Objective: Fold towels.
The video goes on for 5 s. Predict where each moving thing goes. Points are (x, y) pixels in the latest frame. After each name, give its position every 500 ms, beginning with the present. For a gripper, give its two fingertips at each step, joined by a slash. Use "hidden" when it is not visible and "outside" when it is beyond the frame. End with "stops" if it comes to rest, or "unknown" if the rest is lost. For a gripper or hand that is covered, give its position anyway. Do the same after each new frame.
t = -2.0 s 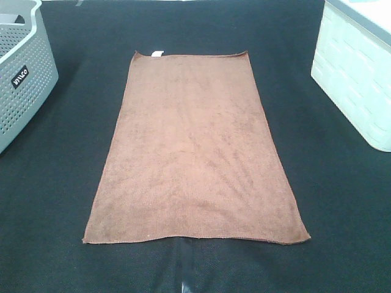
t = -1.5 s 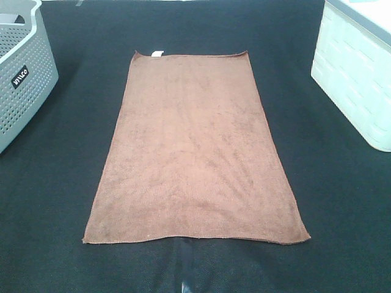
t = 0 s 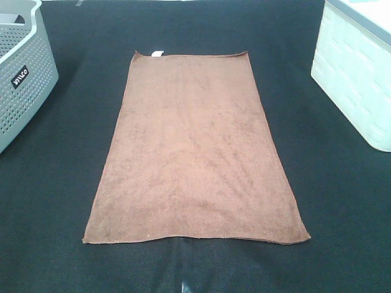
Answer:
left gripper: outside outside outside outside outside outside (34, 183)/(30, 179) (78, 192)/(49, 211) (93, 196)/(73, 209) (108, 199)/(97, 208) (119, 203)/(116, 208)
right gripper: outside outside outside outside outside outside (374, 202)/(377, 212) (334, 196)/(338, 204) (315, 200)/(323, 207) (296, 204)/(309, 211) (280, 208)/(297, 214)

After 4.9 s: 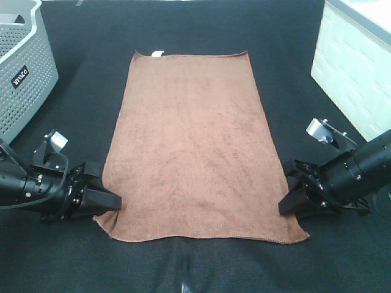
brown towel: (195, 155) (194, 157) (193, 160) (192, 181) (191, 156) (190, 131) (190, 115) (191, 109) stops
left gripper: (120, 202)/(117, 206) (109, 211)/(106, 215) (97, 220)/(94, 224) (80, 247)/(77, 252) (83, 186)/(80, 191) (86, 125)/(82, 129) (105, 75)/(102, 79) (119, 69)/(115, 73) (132, 62)/(129, 67) (141, 61)/(131, 69) (144, 72)/(127, 82)
right gripper: (280, 208)/(297, 215) (285, 206)/(296, 212) (290, 204)/(295, 209) (303, 232)/(306, 239) (296, 175)/(300, 181) (289, 119)/(293, 123) (271, 68)/(275, 73) (264, 65)/(268, 69) (257, 61)/(261, 65) (250, 61)/(266, 68) (246, 71)/(269, 79)

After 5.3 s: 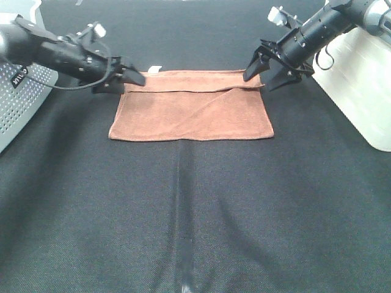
brown towel: (192, 106) (192, 106) (192, 106) (192, 106) (193, 106) (193, 107) (189, 119) (185, 133) (184, 128) (183, 108) (184, 115)
left gripper: (145, 81)/(123, 90) (142, 88)/(122, 101) (133, 110)/(109, 126) (129, 109)/(104, 124) (132, 117)/(116, 125) (134, 126)/(128, 128) (120, 138)/(115, 140) (106, 152)/(101, 154) (104, 137)/(99, 138) (109, 95)/(104, 97) (121, 104)/(116, 106)
right gripper: (244, 78)/(269, 88) (257, 67)/(285, 76) (265, 101)/(294, 112) (263, 116)/(293, 124) (260, 121)/(278, 125) (257, 126)/(263, 125) (261, 135)/(266, 134) (265, 146)/(270, 146) (267, 135)/(271, 134) (262, 93)/(266, 93) (255, 106)/(259, 106)

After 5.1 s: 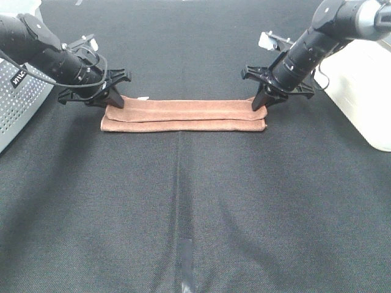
brown towel: (184, 115) (184, 115) (184, 115) (182, 115) (157, 109) (163, 109) (179, 113) (187, 114) stops
left gripper: (123, 105)/(118, 107) (128, 105)/(110, 111) (134, 105)/(102, 115) (123, 107)/(109, 112) (97, 84)/(91, 87) (133, 77)/(122, 84) (182, 77)/(165, 90) (197, 62)/(173, 77) (156, 41)/(133, 57) (135, 39)/(115, 55) (135, 41)/(114, 56)
right gripper: (254, 108)/(258, 107) (248, 106)/(267, 109) (243, 104)/(276, 111) (242, 99)/(275, 109) (243, 84)/(279, 94) (244, 79)/(280, 89) (245, 79)/(281, 89) (234, 69)/(268, 84) (187, 68)/(215, 90) (177, 85)/(203, 105) (199, 86)/(225, 99)

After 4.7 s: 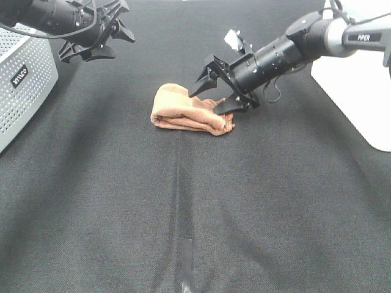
left gripper: (135, 40)/(115, 56) (135, 42)/(115, 57) (131, 44)/(108, 55) (105, 26)/(75, 30) outside outside outside outside outside outside outside
right gripper: (190, 94)/(216, 111) (204, 79)/(232, 90) (217, 61)/(248, 71) (244, 34)/(283, 44) (311, 50)/(363, 58) outside outside outside outside outside outside

